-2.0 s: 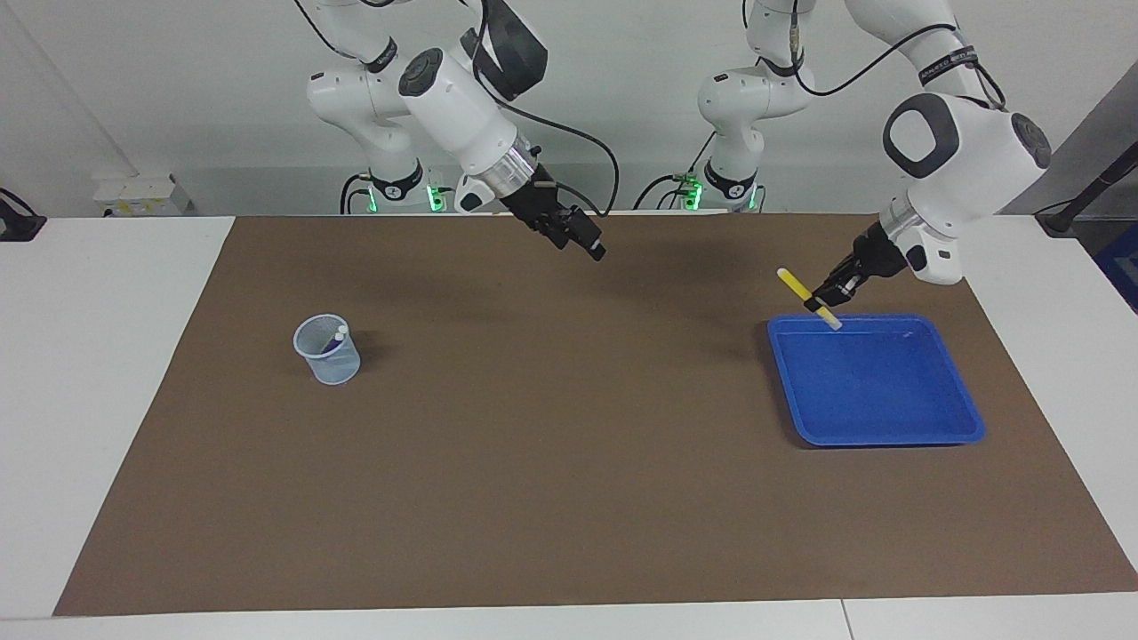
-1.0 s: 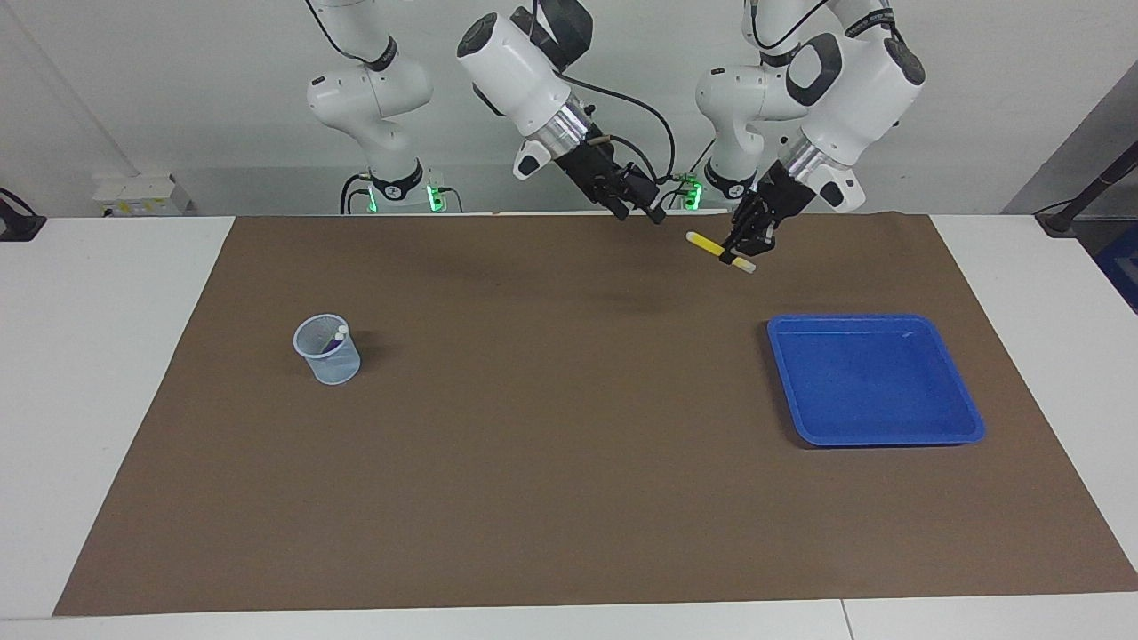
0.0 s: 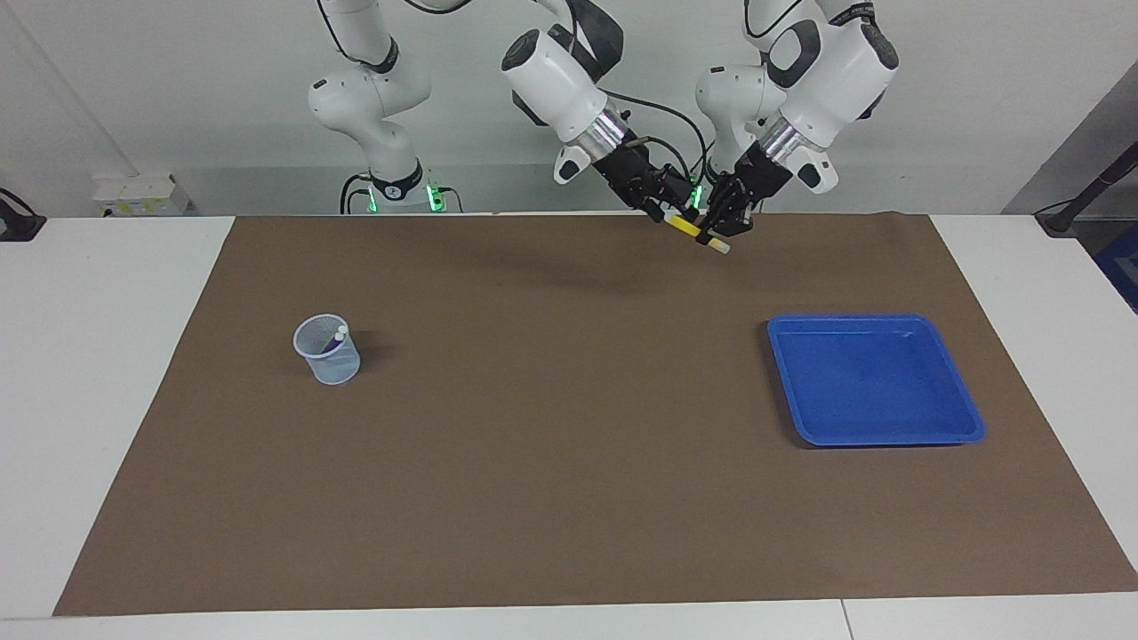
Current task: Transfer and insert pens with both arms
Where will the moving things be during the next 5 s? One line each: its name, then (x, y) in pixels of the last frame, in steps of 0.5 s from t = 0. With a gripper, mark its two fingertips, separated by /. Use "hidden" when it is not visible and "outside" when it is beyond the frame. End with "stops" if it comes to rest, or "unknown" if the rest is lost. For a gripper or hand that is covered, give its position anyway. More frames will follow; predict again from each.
yellow pen: (697, 233) (695, 233) (696, 232) (697, 229) (688, 233) (653, 247) (577, 253) (457, 254) (366, 266) (321, 324) (316, 339)
robot's left gripper: (699, 243)/(698, 237) (698, 242)/(697, 236) (699, 240)/(697, 233) (700, 239)/(698, 233) (697, 241)/(693, 225) (696, 241)/(695, 209) (718, 230)/(738, 209) (764, 222)/(801, 213) (835, 209)/(879, 205) (863, 214)/(912, 208) (863, 225)/(915, 220)
robot's right gripper: (665, 219)/(696, 218) (678, 221)/(691, 221) (677, 224)/(689, 223) (680, 225)/(687, 225) (680, 226)/(686, 226) (650, 246)/(658, 245) (574, 260)/(583, 257) (456, 260)/(465, 255) (358, 276)/(366, 268) (326, 314)/(330, 306) (319, 330)/(323, 322)

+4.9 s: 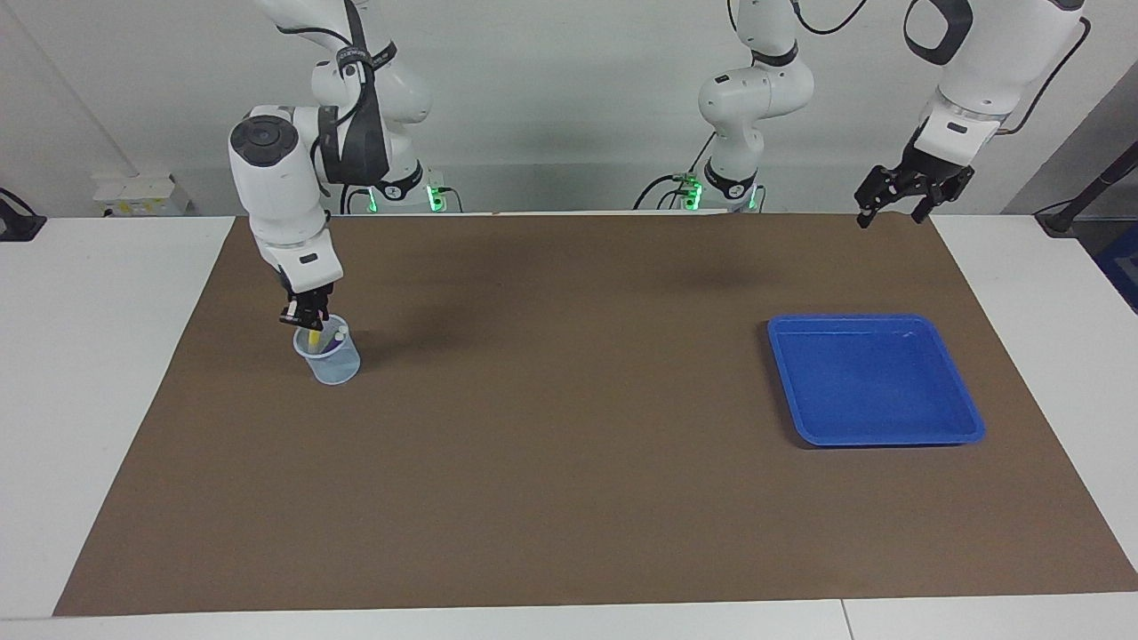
robot's left gripper: (864, 224)/(915, 219) (865, 236)/(919, 233) (885, 231)/(941, 228) (899, 228)/(958, 225) (893, 232)/(952, 229) (879, 259)/(936, 256) (876, 262)/(933, 260) (871, 256)/(928, 253) stops
robot's right gripper: (317, 330)/(322, 322) (323, 331)/(331, 318) (309, 323)/(344, 284) (304, 275)/(357, 247) (313, 264)/(369, 242) (317, 261)/(374, 241) (317, 267)/(375, 247) (318, 265)/(376, 244) (304, 264)/(363, 246) stops

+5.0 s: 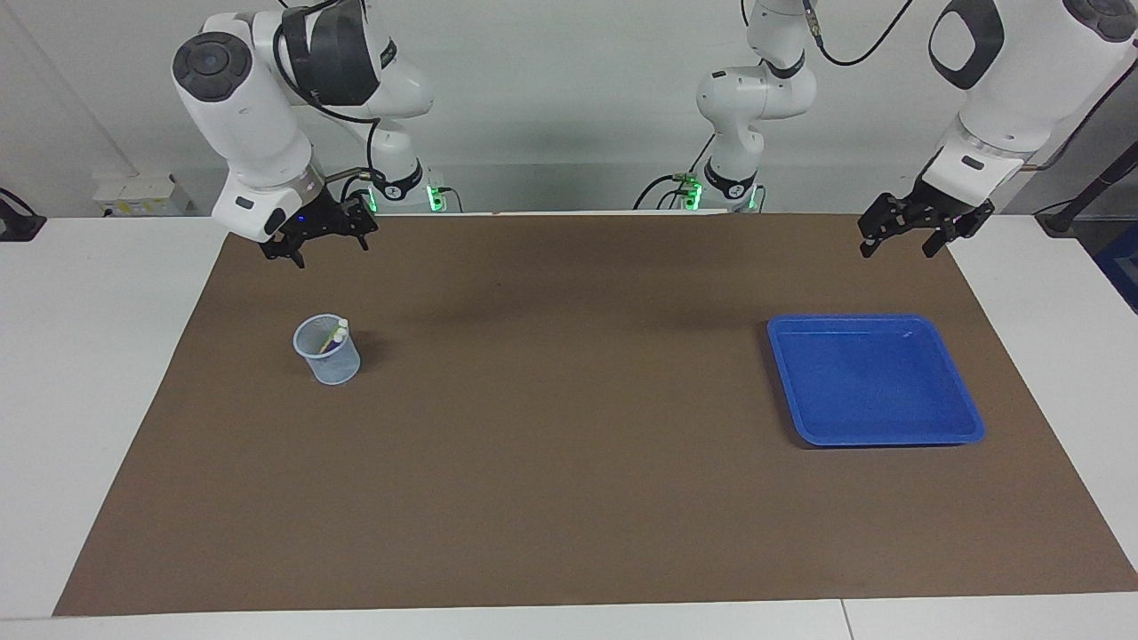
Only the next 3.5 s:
robot's right gripper: (304, 263)/(363, 247) (303, 265)/(362, 250) (298, 277)/(361, 266) (294, 279)/(358, 271) (292, 262)/(356, 254) stops

